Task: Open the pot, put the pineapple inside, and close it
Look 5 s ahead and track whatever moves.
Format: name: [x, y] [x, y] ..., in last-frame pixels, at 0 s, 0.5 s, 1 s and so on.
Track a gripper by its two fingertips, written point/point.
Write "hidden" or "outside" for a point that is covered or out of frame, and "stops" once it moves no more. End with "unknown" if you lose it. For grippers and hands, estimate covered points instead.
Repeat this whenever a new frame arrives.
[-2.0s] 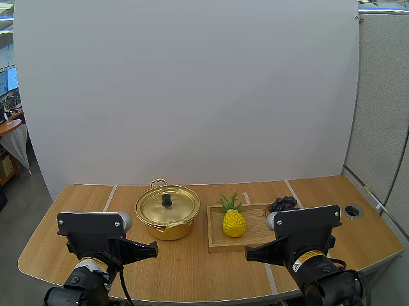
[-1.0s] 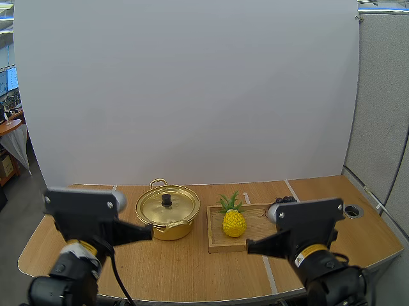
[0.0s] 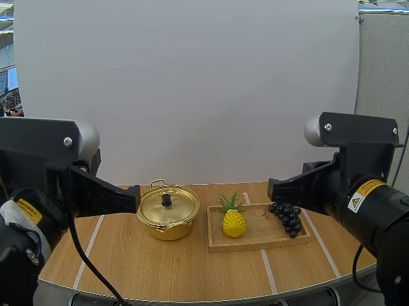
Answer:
gold pot lid with black knob: [167, 205] [167, 205] [167, 205] [167, 205] [167, 205] [167, 205] [168, 197] [168, 186] [163, 154] [149, 87] [134, 20]
robot's left gripper: [100, 155]/[100, 155] [128, 171]/[128, 171] [136, 181]/[136, 181] [128, 191]/[156, 199] [150, 179]/[173, 192] [162, 186]/[181, 198] [162, 193]/[180, 204] [167, 195]/[174, 200] [163, 139]/[172, 144] [137, 37]/[148, 42] [124, 1]/[136, 6]
robot's right gripper: [306, 173]/[306, 173] [285, 196]/[285, 196] [277, 209]/[277, 209] [257, 206]/[290, 204] [256, 204]/[290, 203] [256, 203]/[290, 202] [256, 203]/[290, 202] [256, 203]/[290, 202] [256, 203]/[290, 202] [255, 202]/[289, 201] [237, 197]/[270, 198]

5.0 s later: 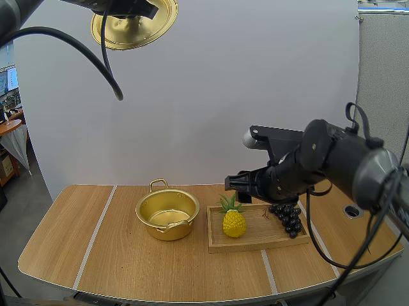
yellow toy pineapple: [233, 217] [233, 217] [233, 217] [233, 217] [233, 217] [233, 217] [233, 217] [234, 218] [233, 211] [217, 187] [188, 197]
robot's right gripper: [237, 197]/[270, 198] [225, 194]/[255, 197] [221, 209]/[250, 210] [220, 208]/[248, 210] [224, 206]/[253, 210] [222, 204]/[251, 206] [221, 216]/[249, 217] [221, 223]/[249, 223] [224, 224]/[248, 224] [201, 185]/[226, 183] [149, 195]/[174, 190]

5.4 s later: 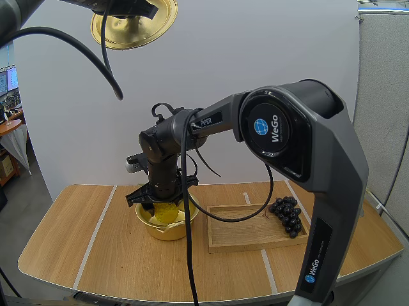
gold pot lid with black knob: [134, 20] [134, 20] [134, 20] [134, 20] [134, 19] [134, 19] [134, 19] [134, 19] [134, 19] [137, 46] [145, 113]
yellow toy pineapple: [164, 206] [167, 209] [170, 212] stops
robot's left gripper: [124, 0]/[136, 5] [124, 0]/[136, 5] [124, 0]/[136, 5] [124, 0]/[136, 5] outside/[136, 5] outside/[136, 4] outside/[136, 4] outside/[136, 4] outside/[136, 4] [128, 26]/[140, 32] [145, 100]/[153, 106]
robot's right gripper: [153, 212]/[176, 205] [159, 218]/[182, 211] [156, 219]/[181, 210] [157, 198]/[185, 190] [173, 155]/[208, 150] [218, 169]/[257, 162] [248, 194]/[249, 194] stops

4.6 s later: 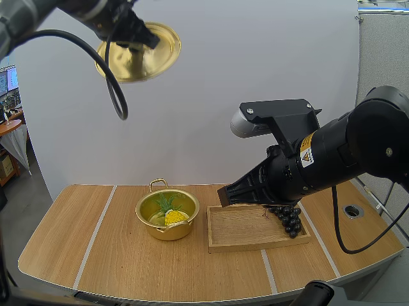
gold pot lid with black knob: [138, 52] [147, 128] [162, 171] [164, 193] [164, 199] [166, 205] stops
robot's left gripper: [132, 39]/[143, 45] [147, 114]/[155, 120] [160, 156]/[166, 162] [165, 181]/[170, 187] [163, 187]/[168, 193] [166, 194]/[171, 199] [164, 194]/[177, 207] [158, 134]/[174, 152] [125, 53]/[152, 86] [106, 43]/[130, 64] [121, 99]/[121, 99]
robot's right gripper: [248, 194]/[248, 194] [248, 194]/[248, 194] [248, 194]/[248, 194] [248, 194]/[248, 194] [248, 194]/[248, 194] [248, 194]/[248, 194] [248, 194]/[248, 194] [248, 195]/[248, 195] [248, 195]/[248, 195] [251, 194]/[251, 194] [269, 154]/[269, 154]

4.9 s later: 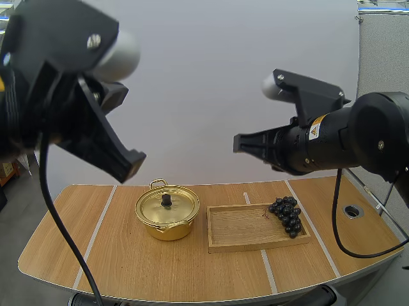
robot's left gripper: [121, 91]/[121, 91] [119, 108]/[119, 108] [116, 111]/[116, 111] [105, 94]/[105, 94] [115, 150]/[115, 150] [115, 195]/[115, 195] [123, 212]/[124, 212] [126, 219]/[126, 219] [130, 227]/[130, 227] stops
robot's right gripper: [262, 164]/[262, 164] [298, 134]/[298, 134] [330, 120]/[330, 120] [350, 92]/[350, 92] [297, 156]/[297, 156] [284, 203]/[284, 203] [287, 217]/[287, 217] [289, 224]/[289, 224] [279, 234]/[279, 234] stops

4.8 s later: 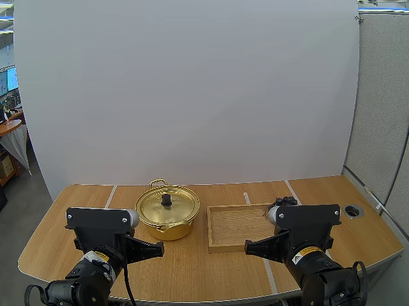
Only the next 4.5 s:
robot's left gripper: [130, 228]/[130, 228] [127, 227]/[127, 227] [124, 228]/[124, 228] [124, 227]/[124, 227] [120, 215]/[120, 215] [120, 215]/[120, 215] [118, 218]/[118, 218] [119, 227]/[119, 227] stops

